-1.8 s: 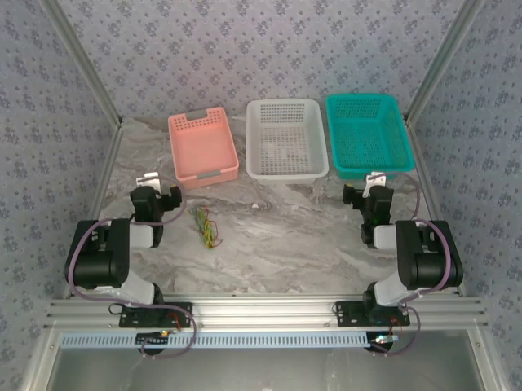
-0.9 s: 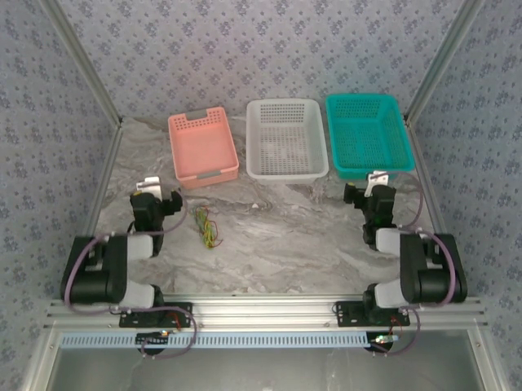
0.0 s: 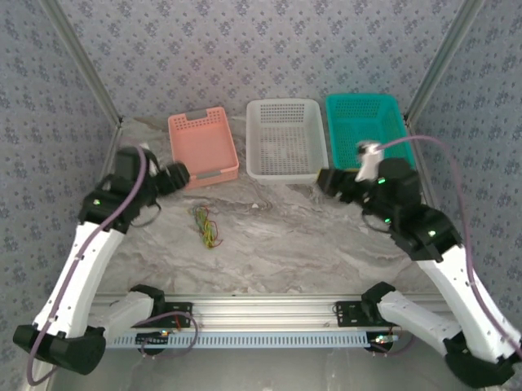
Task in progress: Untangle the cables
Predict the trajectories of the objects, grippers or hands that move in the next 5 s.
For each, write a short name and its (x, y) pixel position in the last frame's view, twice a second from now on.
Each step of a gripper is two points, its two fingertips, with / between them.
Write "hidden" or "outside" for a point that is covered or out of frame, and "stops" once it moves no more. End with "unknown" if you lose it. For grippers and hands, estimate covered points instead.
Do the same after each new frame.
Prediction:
green cable: (202, 223) (203, 223) (204, 223) (230, 220) (246, 217) (255, 213) (257, 205) (263, 204) (264, 210) (256, 210) (239, 208)
red cable: (210, 226) (210, 225) (210, 223) (233, 217) (250, 214) (260, 211) (263, 206) (271, 207) (272, 213) (269, 216) (266, 225)
yellow and green cable bundle: (206, 227) (207, 228) (207, 228) (231, 225) (247, 221) (256, 218) (257, 211) (264, 211) (265, 218) (259, 219) (243, 220)
robot's left gripper: (157, 182)/(181, 171) (188, 238)/(203, 229) (205, 231)/(210, 228) (231, 222)/(231, 222) (252, 219)/(252, 219) (256, 217)/(256, 217) (256, 212)/(256, 212) (254, 208)/(256, 207) (259, 218)/(269, 214) (262, 207)/(263, 207) (244, 210)/(244, 209)
robot's right gripper: (320, 171)/(339, 172) (250, 255)/(266, 249) (237, 249)/(254, 244) (251, 230)/(266, 231) (251, 218)/(262, 221) (257, 222)/(265, 226) (262, 218)/(262, 219) (271, 217)/(271, 217) (268, 223)/(269, 223) (270, 219)/(271, 219) (274, 222)/(275, 222)

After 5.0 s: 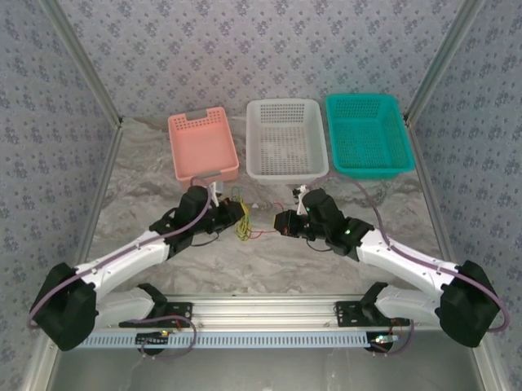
green cable: (239, 208) (241, 207) (246, 208) (250, 210) (256, 214) (256, 216) (255, 211) (253, 212) (255, 215) (254, 218) (256, 228)
red cable: (266, 225) (265, 227) (265, 228) (267, 228) (266, 226) (267, 226) (264, 218) (257, 216) (249, 218) (249, 220) (267, 231)
yellow and green cable bundle: (243, 220) (245, 218) (249, 216) (253, 215) (259, 217) (261, 221) (266, 216) (276, 210) (290, 206) (292, 207) (278, 215)
robot's left gripper: (244, 210)/(244, 210) (242, 207)/(243, 206) (253, 206)/(253, 206) (256, 206)/(256, 205) (247, 200)/(254, 194) (248, 212)/(257, 207) (256, 209)/(256, 209) (238, 210)/(238, 210) (231, 211)/(231, 211) (230, 215)/(230, 215) (246, 203)/(254, 200)
robot's right gripper: (274, 222)/(275, 222) (266, 225)/(279, 226) (251, 220)/(260, 219) (256, 217)/(258, 217) (264, 220)/(264, 220) (263, 223)/(264, 223) (269, 222)/(269, 222) (287, 214)/(287, 214) (294, 212)/(294, 212) (300, 215)/(300, 215) (285, 219)/(285, 219)

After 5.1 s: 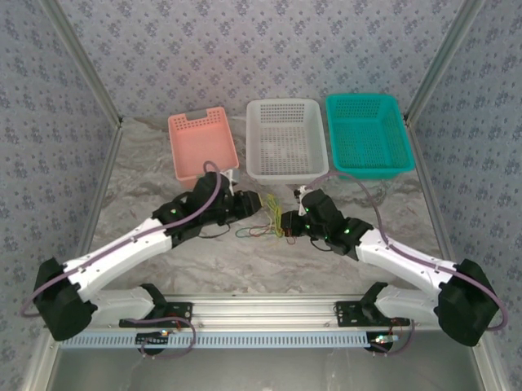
green cable: (257, 231) (255, 231) (256, 232) (258, 233) (263, 232) (280, 230) (297, 227) (299, 226) (301, 226) (302, 226) (305, 231)
red cable: (272, 233) (271, 233) (276, 231) (275, 231) (272, 233) (278, 235) (284, 237) (270, 243) (260, 250) (256, 251) (254, 252)
yellow and green cable bundle: (275, 217) (275, 218) (279, 216) (279, 213) (277, 212) (276, 211) (275, 211) (257, 221) (247, 228) (244, 230) (242, 231)
robot's left gripper: (254, 204)/(260, 202) (272, 216)/(275, 215) (275, 213)/(279, 212) (276, 210)/(279, 207) (276, 208)/(279, 206) (261, 205)/(261, 205) (242, 212)/(242, 212) (221, 213)/(221, 213) (220, 223)/(220, 223) (215, 231)/(227, 222) (207, 226)/(225, 215)
robot's right gripper: (282, 219)/(282, 219) (279, 220)/(279, 220) (283, 218)/(283, 218) (282, 214)/(282, 214) (280, 213)/(280, 213) (294, 206)/(294, 206) (297, 211)/(297, 211) (282, 214)/(283, 215) (318, 217)/(335, 223) (328, 225)/(344, 232) (331, 228)/(335, 230)

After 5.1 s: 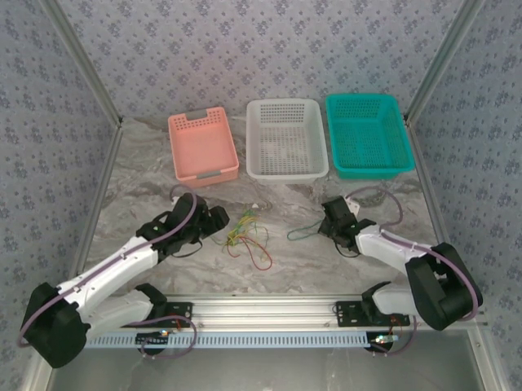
green cable: (306, 232) (292, 228) (274, 229) (266, 226) (260, 218) (254, 208) (259, 204) (254, 199) (245, 202) (246, 204) (254, 209)
robot's left gripper: (205, 227)/(223, 216) (242, 203)/(258, 202) (267, 204)/(281, 208) (274, 209)/(276, 210) (219, 180)/(219, 180) (213, 177)/(213, 177) (212, 181)/(212, 181) (218, 156)/(218, 156) (230, 161)/(230, 161) (232, 161)/(232, 161) (209, 172)/(225, 164)
robot's right gripper: (332, 226)/(332, 226) (315, 203)/(316, 203) (294, 204)/(295, 204) (293, 205)/(293, 205) (306, 213)/(306, 213) (297, 227)/(297, 227) (307, 215)/(306, 217) (302, 194)/(321, 195) (243, 210)/(259, 196) (239, 207)/(242, 204) (239, 201)/(240, 200)

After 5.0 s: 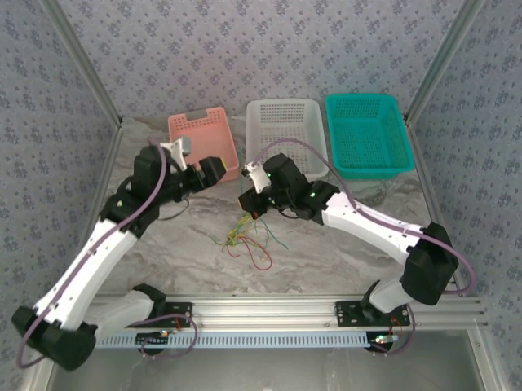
green cable: (254, 209) (260, 191) (258, 189) (259, 193) (261, 197) (262, 201) (252, 203) (214, 187) (206, 162) (201, 150) (202, 150)
robot's left gripper: (209, 173)/(225, 165) (243, 216)/(253, 216) (249, 207)/(259, 206) (241, 212)/(254, 209) (249, 207)/(262, 205) (261, 206)/(261, 206) (254, 212)/(254, 212) (200, 175)/(200, 175) (200, 150)/(200, 150) stops
robot's right gripper: (239, 200)/(240, 200) (246, 183)/(246, 183) (240, 181)/(240, 181) (247, 180)/(248, 180) (248, 187)/(248, 187) (250, 188)/(251, 188) (253, 189)/(265, 188) (289, 188)/(306, 185) (269, 190)/(287, 186) (264, 193)/(282, 189) (263, 186)/(280, 183)

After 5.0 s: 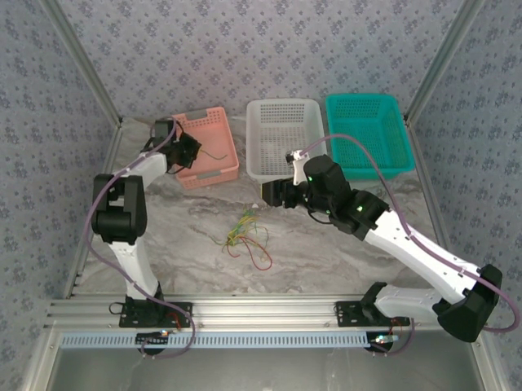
red cable: (254, 252) (254, 252) (254, 252) (254, 252) (255, 250) (271, 238) (295, 219) (298, 215) (299, 214) (304, 214) (308, 214)
yellow and green cable bundle: (241, 231) (241, 231) (241, 231) (241, 231) (242, 224) (240, 219) stops
robot's left gripper: (200, 148)/(200, 148) (199, 156)/(208, 138) (223, 223)/(240, 217) (217, 240)/(234, 238) (228, 232)/(231, 231) (222, 224)/(222, 224) (212, 221)/(225, 216) (240, 212)/(248, 210) (262, 233)/(274, 234) (263, 223)/(263, 223) (238, 216)/(238, 216)
robot's right gripper: (263, 187)/(280, 183) (263, 186)/(279, 183) (270, 240)/(282, 238) (267, 260)/(276, 257) (269, 254)/(269, 254) (309, 232)/(310, 232) (327, 223)/(328, 223) (321, 222)/(322, 221) (323, 221)/(323, 221) (326, 222)/(326, 222) (337, 227)/(337, 227)

